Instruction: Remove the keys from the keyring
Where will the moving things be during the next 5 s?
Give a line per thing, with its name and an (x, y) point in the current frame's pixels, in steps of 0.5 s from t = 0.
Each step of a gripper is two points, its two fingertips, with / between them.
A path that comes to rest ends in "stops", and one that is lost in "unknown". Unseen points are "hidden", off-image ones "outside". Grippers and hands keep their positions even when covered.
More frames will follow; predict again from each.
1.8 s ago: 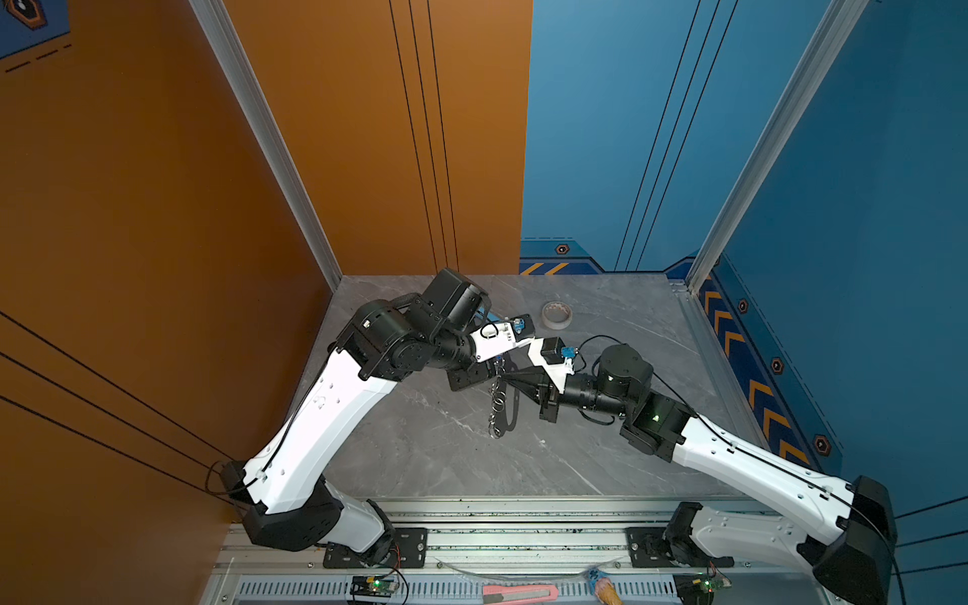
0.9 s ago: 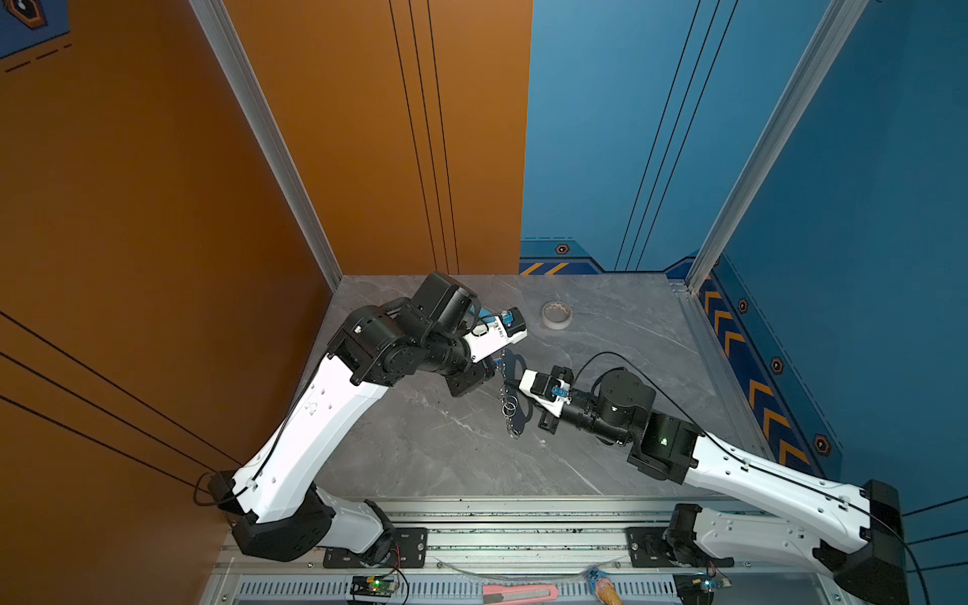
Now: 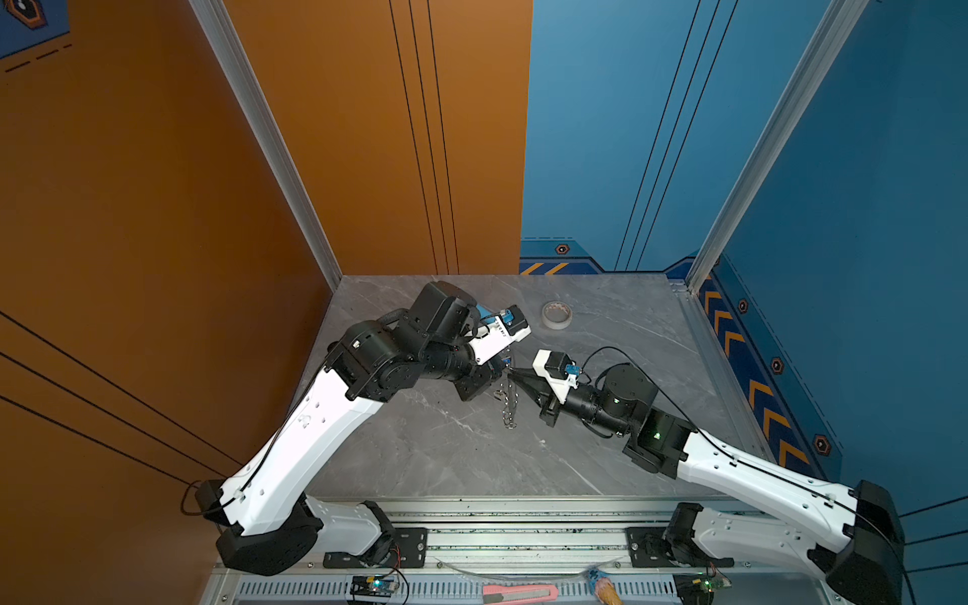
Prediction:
flat metal keyring holder with small rings: (507, 389) (502, 384) (508, 396) (509, 388) (510, 379) (518, 364) (528, 349) (529, 349) (525, 357) (520, 363) (517, 364)
key with blue tag: (501, 358) (504, 360) (502, 360) (501, 353) (500, 346) (504, 337) (512, 331) (517, 330) (514, 337) (512, 346) (509, 346)
robot's left gripper: (504, 366)/(504, 367) (505, 365)/(506, 366) (503, 361)/(503, 362) (494, 356)/(495, 357) (494, 354)/(494, 355) (498, 347)/(499, 347) (515, 336)/(515, 336) (516, 336)/(516, 337) (511, 344)/(512, 344) (508, 352)/(509, 353) (505, 353)/(506, 353)
robot's right gripper: (509, 375)/(511, 372) (506, 373)/(508, 366) (505, 370)/(505, 370) (506, 367)/(506, 366) (511, 359)/(511, 359) (517, 337)/(517, 336) (529, 317)/(529, 316) (528, 325)/(534, 321) (526, 368)/(533, 354) (523, 359)/(526, 348) (520, 356)/(520, 355)

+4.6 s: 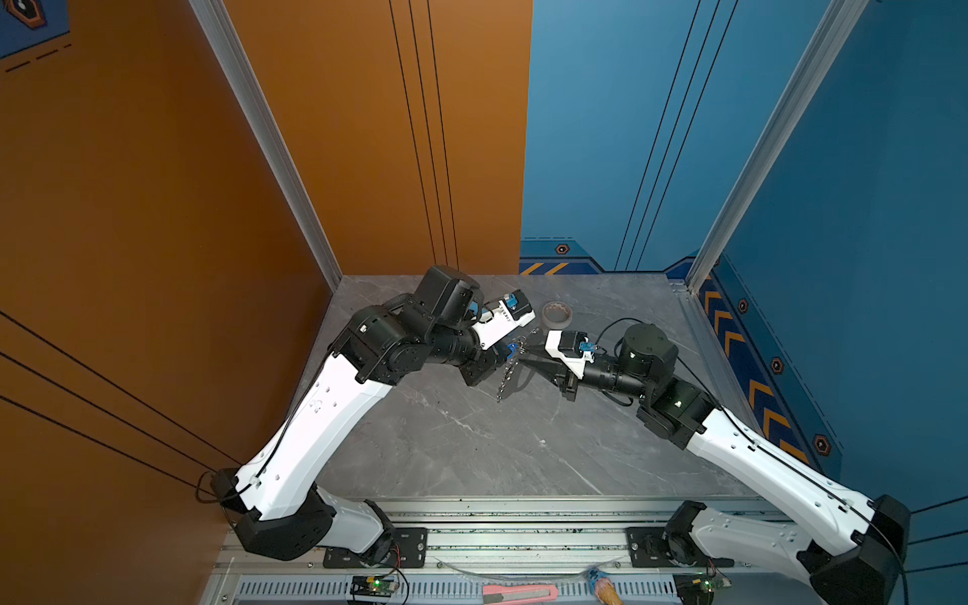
flat metal keyring holder with small rings: (519, 365) (518, 364) (517, 361) (513, 358) (510, 365) (506, 372) (500, 369) (492, 362) (498, 354) (505, 351) (509, 354)
key with blue tag: (511, 348) (508, 344) (505, 340) (503, 339) (501, 342) (500, 345) (499, 346) (494, 344) (486, 339) (486, 341) (491, 345)
robot's left gripper: (508, 352)/(508, 353) (504, 351)/(504, 352) (500, 345)/(500, 345) (501, 348)/(501, 348) (497, 351)/(498, 352) (497, 352)/(497, 352) (496, 353)/(497, 353) (491, 351)/(491, 351) (478, 344)/(478, 344) (482, 349)/(483, 349) (493, 357)/(493, 357)
robot's right gripper: (520, 360)/(523, 350) (520, 355)/(520, 354) (522, 333)/(523, 333) (510, 329)/(511, 329) (510, 342)/(514, 336) (505, 357)/(510, 347) (501, 356)/(503, 348) (501, 350)/(502, 350) (506, 338)/(506, 338) (505, 331)/(505, 331) (498, 328)/(498, 328)

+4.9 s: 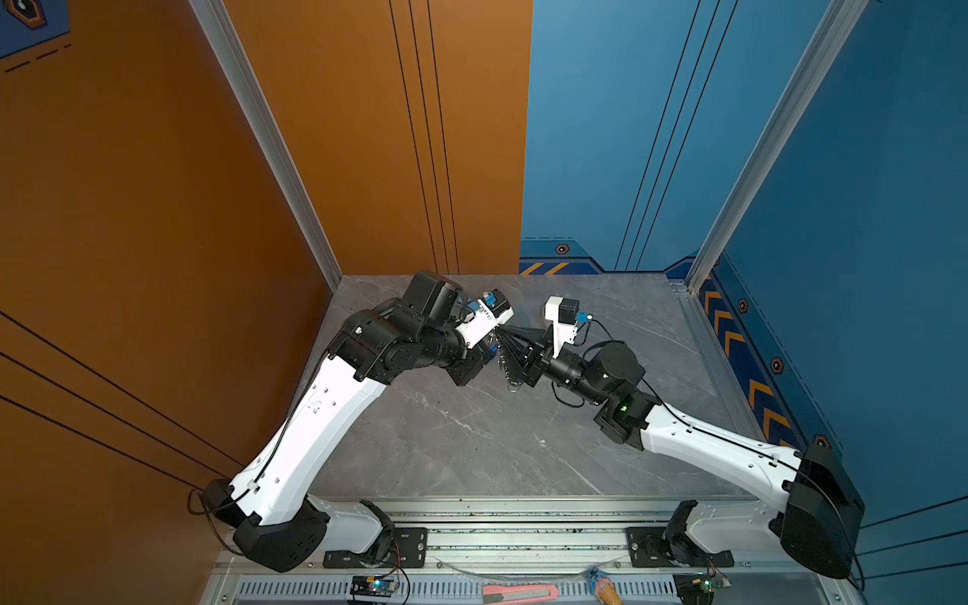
flat metal keyring holder with small rings: (510, 352) (501, 361) (484, 369) (483, 370) (482, 371) (482, 370) (487, 364) (492, 358) (501, 354) (526, 374) (549, 394)
key with blue tag: (492, 345) (487, 345) (484, 346) (482, 348) (480, 350) (477, 351) (475, 353) (472, 355) (472, 366) hidden hidden
robot's left gripper: (493, 357)/(493, 357) (485, 353)/(485, 354) (483, 352)/(483, 352) (483, 353)/(483, 353) (482, 355)/(482, 355) (470, 351)/(470, 351) (469, 350)/(469, 350) (469, 356)/(469, 356) (471, 367)/(471, 367) (463, 401)/(463, 401) (486, 420)/(486, 420)
robot's right gripper: (499, 328)/(499, 328) (499, 335)/(500, 334) (499, 354)/(504, 345) (493, 354)/(497, 342) (487, 357)/(488, 353) (490, 352)/(490, 351) (494, 344)/(495, 343) (490, 339)/(490, 339) (495, 326)/(495, 326) (539, 341)/(539, 341) (557, 375)/(557, 374)

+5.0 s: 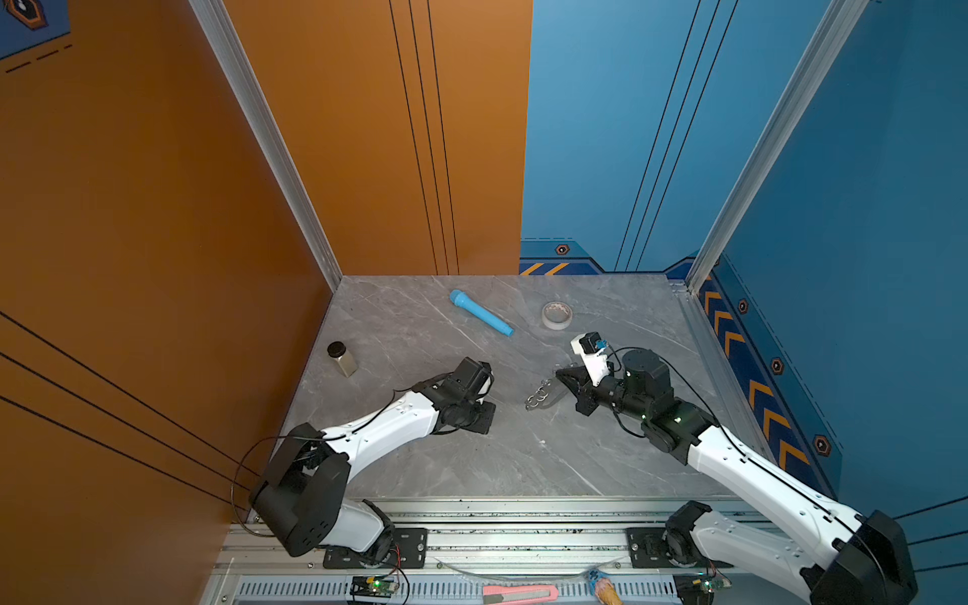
flat metal keyring holder with small rings: (549, 393) (546, 399) (538, 396) (525, 368) (523, 371) (511, 355) (514, 350) (530, 321) (541, 298) (544, 289) (551, 298)
robot's left gripper: (485, 420)/(485, 420) (477, 418)/(497, 423) (495, 379)/(521, 393) (514, 360)/(537, 383) (501, 349)/(520, 368) (518, 354)/(523, 360) (519, 353)/(520, 354) (531, 313)/(532, 313) (538, 290)/(539, 290) (532, 282)/(537, 283) (500, 290)/(516, 297)
robot's right gripper: (557, 374)/(557, 373) (553, 380)/(553, 379) (548, 378)/(549, 377) (537, 349)/(537, 349) (530, 350)/(530, 350) (526, 351)/(526, 351) (527, 345)/(532, 340) (551, 336)/(561, 332) (554, 319)/(558, 319) (553, 311)/(553, 311) (573, 310)/(573, 310)

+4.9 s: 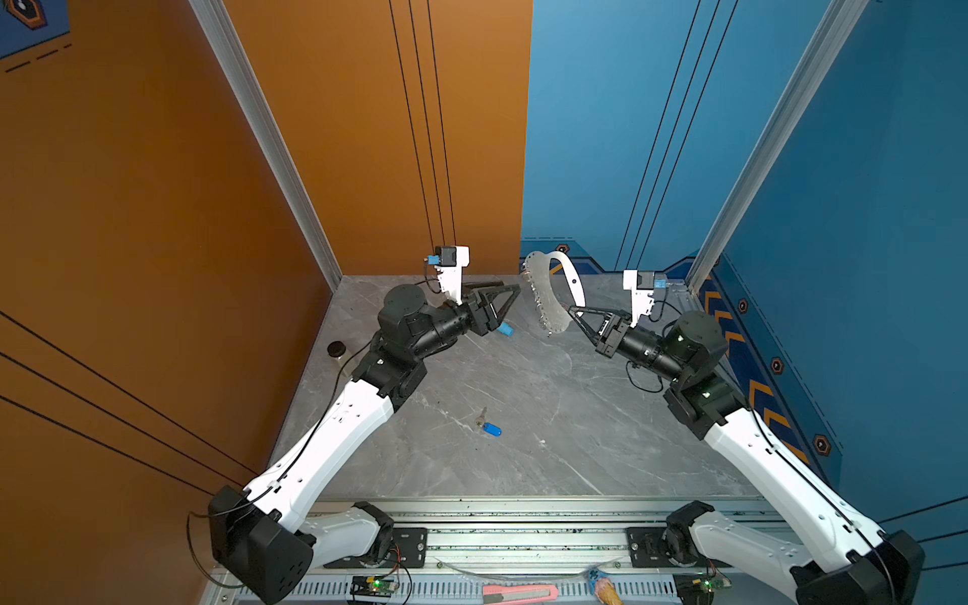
flat metal keyring holder with small rings: (552, 292) (548, 321) (539, 329) (537, 327) (537, 327) (538, 325) (528, 339) (501, 345) (490, 355) (488, 376) (491, 385)
robot's left gripper: (504, 285)/(519, 289) (506, 321)/(521, 335) (524, 341)/(536, 356) (527, 343)/(535, 353) (527, 347)/(529, 350) (520, 349)/(521, 350) (497, 347)/(498, 348) (482, 347)/(483, 348) (488, 353)/(489, 355) stops
robot's right gripper: (570, 310)/(570, 310) (571, 330)/(571, 330) (559, 341)/(559, 341) (558, 337)/(558, 337) (558, 337)/(558, 337) (561, 334)/(561, 334) (552, 350)/(553, 350) (538, 361)/(545, 357) (517, 365)/(522, 356) (505, 382)/(508, 371) (502, 372)/(506, 360)

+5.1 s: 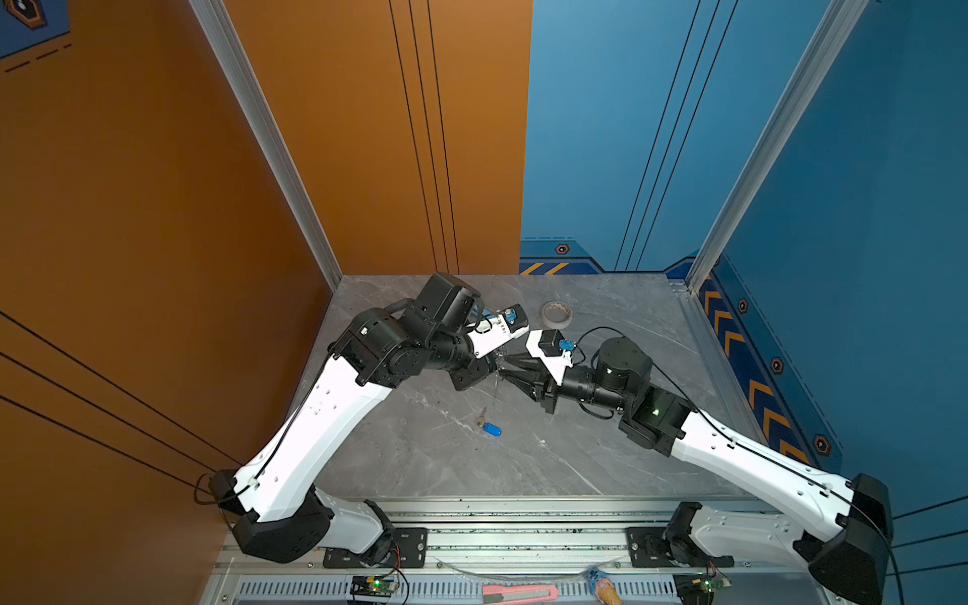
flat metal keyring holder with small rings: (492, 386) (490, 378) (496, 375) (492, 381) (488, 384) (491, 384) (502, 386) (511, 379) (513, 375) (514, 383) (520, 375)
robot's right gripper: (500, 372)/(505, 359) (499, 372)/(503, 360) (517, 359)/(522, 347) (502, 363)/(505, 352) (495, 363)/(496, 361) (503, 369)/(503, 369) (509, 379)/(509, 379) (517, 360)/(517, 360) (516, 356)/(516, 356) (519, 367)/(519, 366) (527, 355)/(527, 355)

